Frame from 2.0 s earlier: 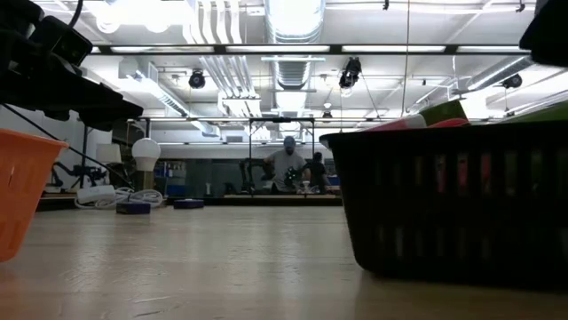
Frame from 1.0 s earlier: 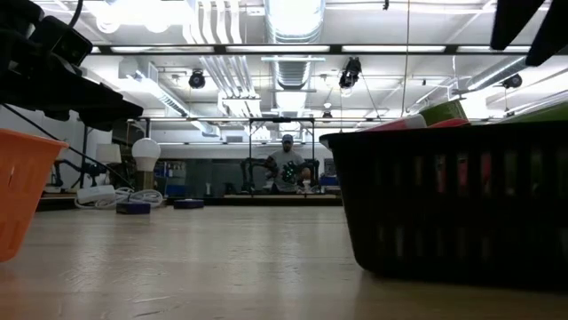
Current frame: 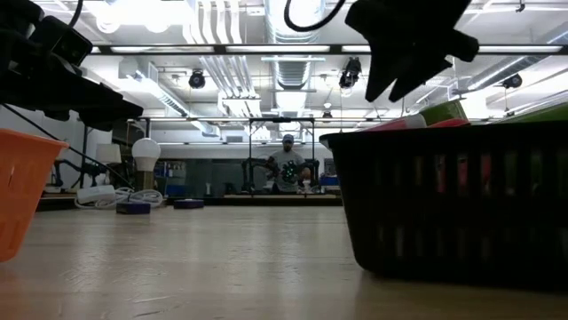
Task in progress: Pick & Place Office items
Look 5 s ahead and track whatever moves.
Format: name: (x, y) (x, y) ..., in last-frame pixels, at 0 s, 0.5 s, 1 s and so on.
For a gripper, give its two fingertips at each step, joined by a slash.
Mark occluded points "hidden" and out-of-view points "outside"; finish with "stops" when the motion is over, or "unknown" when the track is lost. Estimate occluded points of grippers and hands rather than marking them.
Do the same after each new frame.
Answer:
robot's right gripper: (369, 101)/(390, 102) (311, 84)/(329, 83) (305, 89)/(311, 95) (368, 104)/(382, 105) (409, 134)/(426, 134) (435, 170)/(452, 167) (439, 191)/(454, 185) (442, 201)/(456, 194) (446, 199)/(450, 198) (435, 195)/(439, 194) (413, 167)/(417, 167)

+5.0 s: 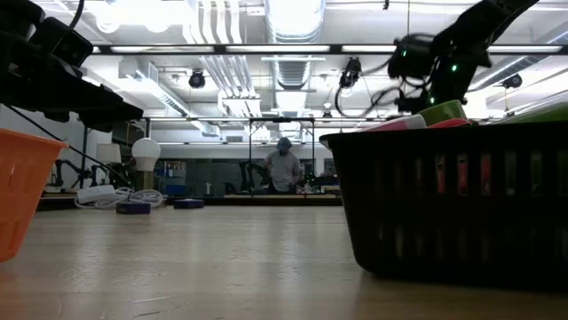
pink and white digital timer: hidden (361, 112) (316, 83) (293, 75) (233, 75) (138, 79) (55, 74) (29, 61) (12, 55) (3, 78) (2, 113)
robot's right gripper: (413, 167)/(417, 167) (364, 113)/(366, 115) (319, 77)/(320, 81) (298, 76)/(294, 81) (254, 75)/(250, 80) (156, 64)/(153, 69) (80, 85)/(79, 91) (44, 37)/(43, 46) outside outside outside

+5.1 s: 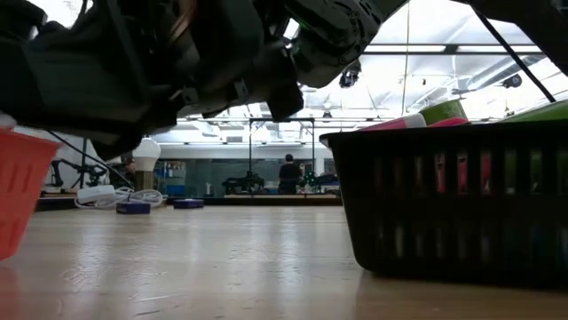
pink and white digital timer: (2, 121) hidden (21, 134) (50, 140) (64, 156) (64, 156) (64, 156) (68, 233) (69, 252) stops
orange plastic basket: (24, 191) (32, 188) (60, 178) (82, 176) (89, 188) stops
robot's right gripper: outside outside (38, 143)/(37, 151) (98, 139)/(96, 143) (108, 151)/(105, 155) (108, 156)/(105, 159) (103, 147)/(98, 155) (102, 141)/(95, 152) (69, 42)/(68, 63) (174, 100)/(184, 106) (307, 110)/(321, 108)

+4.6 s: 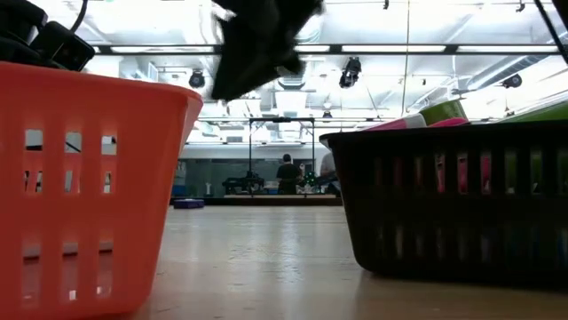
robot's right gripper: (208, 100)/(220, 104) (317, 114)/(331, 111) (354, 143)/(370, 134) (392, 149)/(410, 141) (420, 167)/(446, 170) (435, 182)/(462, 182) (430, 196)/(456, 195) (436, 210)/(463, 207) (436, 211)/(454, 209) (428, 209)/(445, 208) (399, 203)/(415, 203)

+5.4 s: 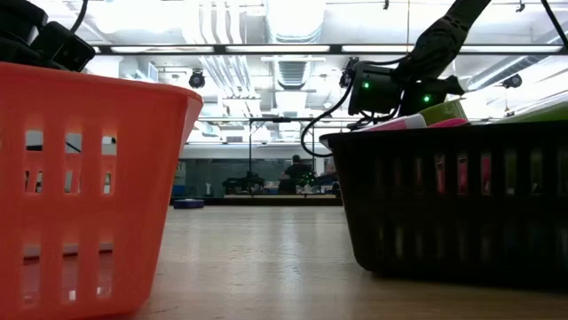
small teal box: hidden hidden (322, 210) (288, 201) (240, 188) (202, 196) (187, 207) (182, 214) stops
robot's right gripper: (382, 206)/(398, 206) (372, 214)/(388, 214) (334, 211)/(347, 211) (277, 208)/(289, 207) (235, 187)/(244, 189) (185, 188)/(194, 190) (171, 206)/(180, 209) (172, 207)/(181, 210) (170, 206)/(182, 210) (187, 134)/(197, 145) (239, 75)/(244, 89)

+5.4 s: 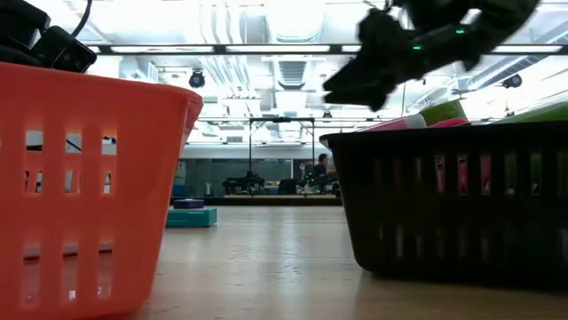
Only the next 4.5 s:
robot's left gripper: (140, 127)/(119, 120) (140, 127)/(119, 120) (140, 127)/(119, 121) (140, 127)/(119, 120) (140, 127)/(119, 120) (144, 122)/(122, 126) (144, 122)/(124, 121) (157, 87)/(138, 81) (189, 144)/(176, 142) (196, 198)/(182, 200)
robot's right gripper: (319, 89)/(321, 101) (381, 94)/(380, 105) (409, 103)/(407, 111) (415, 98)/(413, 107) stops

